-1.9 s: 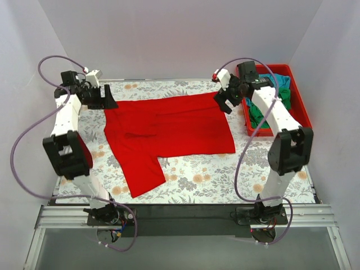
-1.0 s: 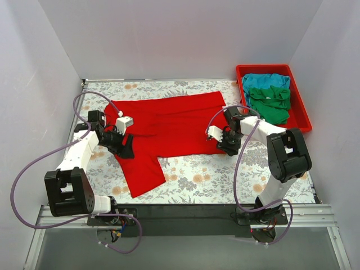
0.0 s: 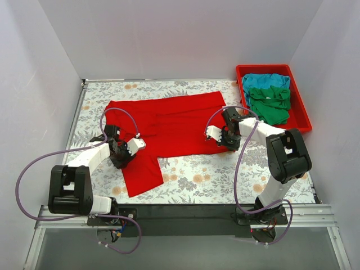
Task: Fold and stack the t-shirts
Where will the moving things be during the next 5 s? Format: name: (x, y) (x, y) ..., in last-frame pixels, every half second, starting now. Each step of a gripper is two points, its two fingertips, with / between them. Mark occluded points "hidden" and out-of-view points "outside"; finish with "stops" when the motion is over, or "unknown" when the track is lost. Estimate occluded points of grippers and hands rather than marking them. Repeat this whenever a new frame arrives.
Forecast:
red t-shirt: (164, 133) (165, 139) (168, 131) (167, 125) (167, 124) (166, 123) (165, 122) (165, 122) (167, 125) (168, 129) (168, 129)
robot's left gripper: (124, 164)/(126, 167) (123, 166)/(123, 166) (118, 144)/(119, 145) (118, 128)/(119, 129) (120, 123)/(121, 123) (121, 124)/(122, 125) (107, 130)/(113, 132) (110, 139)/(115, 140) (112, 147)/(112, 147) (109, 145)/(114, 145) (114, 162)/(119, 162)
robot's right gripper: (231, 150)/(231, 150) (234, 156)/(234, 156) (233, 140)/(233, 140) (230, 124)/(230, 124) (228, 120)/(228, 120) (227, 119)/(228, 117) (229, 120)/(233, 115) (227, 130)/(232, 126) (231, 130)/(231, 130) (230, 136)/(234, 133) (185, 140)/(188, 137)

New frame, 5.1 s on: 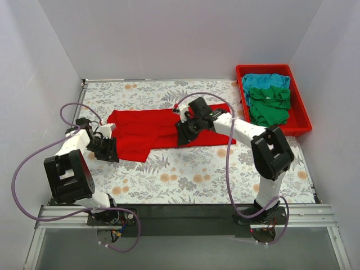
robot's left gripper: (114, 161)/(119, 161) (112, 156)/(117, 156) (113, 155)/(117, 155) (115, 155)/(117, 155) (118, 160)/(119, 160) (121, 146)/(122, 146) (122, 147)/(122, 147) (122, 146)/(122, 146) (122, 126)/(122, 126) (124, 116)/(125, 116) (129, 109)/(130, 109)
robot's right gripper: (177, 145)/(181, 141) (155, 162)/(160, 158) (142, 163)/(148, 159) (140, 161)/(144, 160) (147, 163)/(147, 163) (153, 157)/(156, 151) (141, 163)/(142, 155) (142, 161)/(142, 161) (145, 134)/(145, 134) (150, 116)/(150, 116) (152, 112)/(152, 112)

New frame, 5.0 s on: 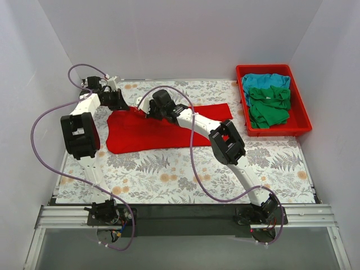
red t-shirt: (170, 128) (170, 128) (170, 128) (170, 128) (170, 128) (173, 128) (177, 130) (168, 138) (167, 141) (167, 145) (168, 146)
robot's left gripper: (129, 109)/(130, 109) (129, 116)/(129, 116) (125, 128)/(126, 128) (123, 134)/(126, 134) (134, 135)/(137, 135) (132, 139)/(135, 139) (136, 114)/(138, 114) (145, 104)/(147, 104) (154, 110)/(156, 110) (172, 116)/(175, 117) (159, 105)/(162, 105)
robot's right gripper: (152, 112)/(152, 112) (155, 117)/(155, 117) (153, 126)/(153, 126) (155, 139)/(155, 131) (194, 108)/(197, 103) (211, 119)/(213, 115) (211, 148)/(213, 145) (194, 161)/(195, 157) (190, 167)/(191, 165) (184, 181)/(185, 177) (184, 114)/(185, 113)

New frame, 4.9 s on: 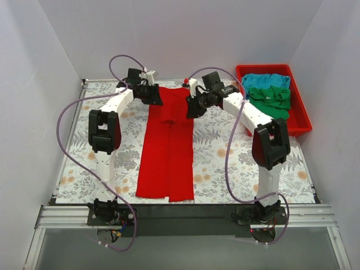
red t-shirt: (168, 146) (168, 146) (174, 137) (176, 132) (177, 132) (177, 132) (177, 132) (177, 132) (177, 131) (176, 128) (176, 124)
robot's left gripper: (160, 105)/(164, 105) (159, 119)/(161, 119) (161, 113)/(163, 113) (163, 108)/(165, 107) (157, 99)/(167, 99) (147, 99)/(157, 113) (153, 167)/(155, 181) (156, 170)/(156, 182) (160, 175)/(160, 176) (161, 178)/(161, 179) (159, 148)/(159, 148)
robot's right gripper: (186, 118)/(187, 116) (186, 123)/(186, 123) (194, 111)/(194, 111) (198, 105)/(198, 105) (195, 94)/(202, 88) (193, 121)/(198, 101) (195, 186)/(192, 173) (192, 183)/(191, 172) (188, 176)/(188, 176) (192, 181)/(192, 181) (190, 149)/(190, 149)

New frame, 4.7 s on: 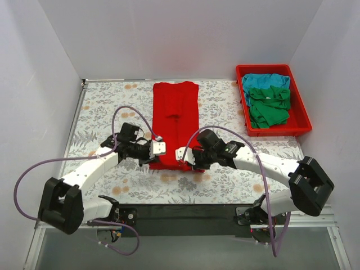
red t-shirt: (176, 127) (176, 122) (176, 118) (175, 116) (175, 115) (175, 115) (175, 115) (175, 115) (176, 112) (176, 111) (178, 132)
robot's left gripper: (160, 160)/(160, 161) (160, 133)/(160, 134) (160, 121)/(160, 121) (160, 117)/(160, 118) (148, 102)/(151, 108) (159, 136)/(161, 141) (156, 144)/(158, 150) (156, 145)/(157, 148) (157, 134)/(158, 135) (157, 124)/(157, 125) (153, 160)/(153, 161)
robot's right gripper: (192, 165)/(192, 165) (190, 137)/(190, 137) (188, 123)/(188, 123) (187, 118)/(187, 118) (191, 113)/(192, 105) (190, 140)/(190, 137) (194, 148)/(194, 145) (195, 147)/(195, 145) (196, 135)/(196, 135) (199, 124)/(199, 124) (204, 164)/(204, 164)

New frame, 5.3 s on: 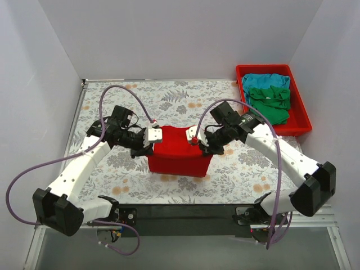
red t-shirt: (179, 151) (180, 146) (181, 142) (180, 138) stops
robot's left gripper: (153, 153)/(153, 154) (156, 127)/(156, 128) (160, 123)/(160, 124) (157, 118)/(158, 120) (157, 121)/(161, 121) (171, 154)/(174, 150) (165, 152)/(167, 148) (166, 125)/(168, 122) (156, 122)/(158, 118) (130, 96)/(142, 90) (118, 111)/(133, 106)
robot's right gripper: (202, 155)/(202, 155) (203, 135)/(203, 135) (203, 126)/(203, 126) (205, 121)/(205, 118) (199, 120)/(201, 117) (186, 153)/(189, 154) (194, 153)/(197, 154) (188, 123)/(190, 123) (193, 123)/(196, 123) (184, 114)/(195, 106) (171, 148)/(182, 136)

